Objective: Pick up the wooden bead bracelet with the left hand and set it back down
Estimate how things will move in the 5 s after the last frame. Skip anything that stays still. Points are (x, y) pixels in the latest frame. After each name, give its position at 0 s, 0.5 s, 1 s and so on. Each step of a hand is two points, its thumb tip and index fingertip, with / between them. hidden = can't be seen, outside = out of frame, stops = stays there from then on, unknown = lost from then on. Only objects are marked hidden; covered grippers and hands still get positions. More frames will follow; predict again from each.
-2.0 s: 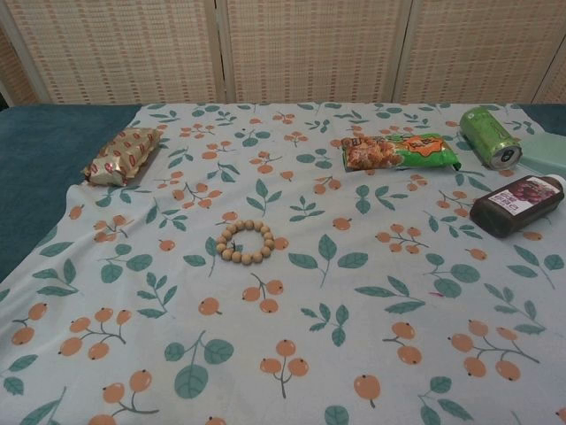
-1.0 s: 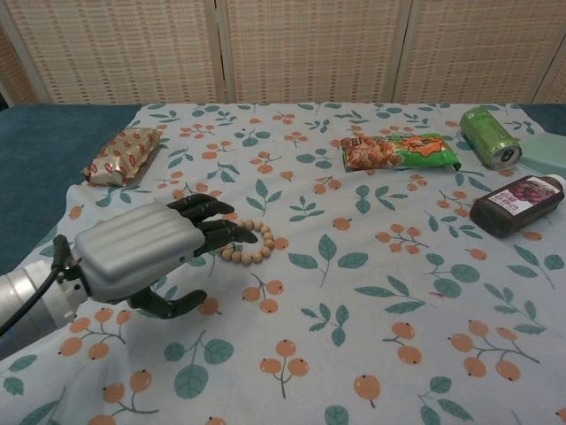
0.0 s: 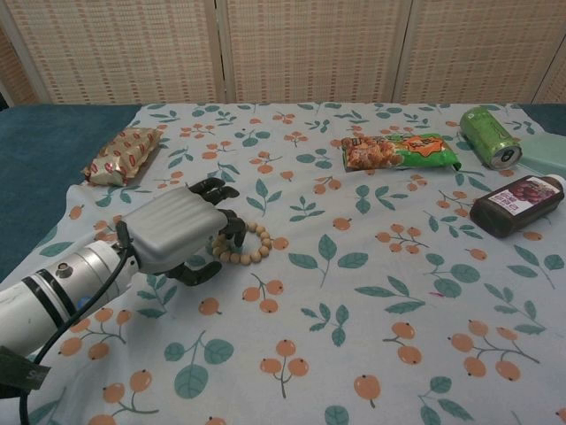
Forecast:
wooden bead bracelet: (242, 243) (240, 243) (237, 241) (222, 230) (187, 184) (133, 139) (168, 152) (166, 69) (157, 83) (160, 97) (179, 117)
five-fingered robot hand: (220, 264)/(239, 246) (223, 269)/(237, 254) (225, 266)/(230, 255) (222, 241)/(230, 229) (195, 170)/(201, 164) (134, 123)/(134, 116) (164, 145)/(168, 150) (158, 66)/(162, 90) (153, 67)/(159, 83) (156, 72)/(170, 86) (161, 78)/(201, 94)

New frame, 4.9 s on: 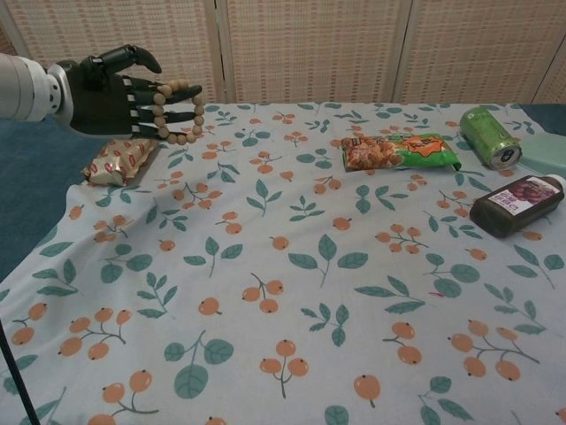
wooden bead bracelet: (179, 112) (182, 139) (188, 153) (198, 176) (203, 183) (211, 192) (217, 196) (212, 194) (210, 196) (204, 201) (218, 208)
five-fingered robot hand: (159, 72)/(201, 89) (169, 103)/(200, 115) (180, 124)/(201, 134) (193, 148)/(212, 145) (194, 156)/(220, 152) (197, 165)/(228, 161) (204, 169)/(235, 167) (214, 173)/(231, 167) (218, 174)/(232, 169) (209, 172)/(237, 169) (212, 180)/(248, 176)

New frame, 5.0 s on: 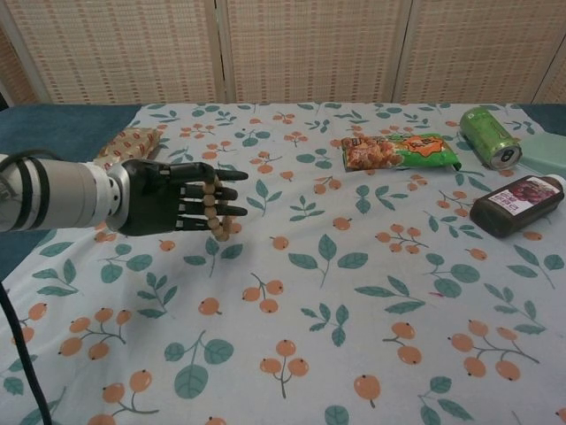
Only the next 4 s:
wooden bead bracelet: (218, 208) (237, 206) (223, 205) (216, 210) (203, 212) (207, 211) (200, 220) (240, 253) (243, 253)
five-fingered robot hand: (212, 180)/(248, 176) (224, 174)/(243, 173) (221, 178)/(235, 171) (220, 185)/(241, 179) (209, 186)/(246, 179) (215, 191)/(250, 175) (208, 245)/(243, 184) (239, 292)/(260, 221) (245, 253)/(267, 171)

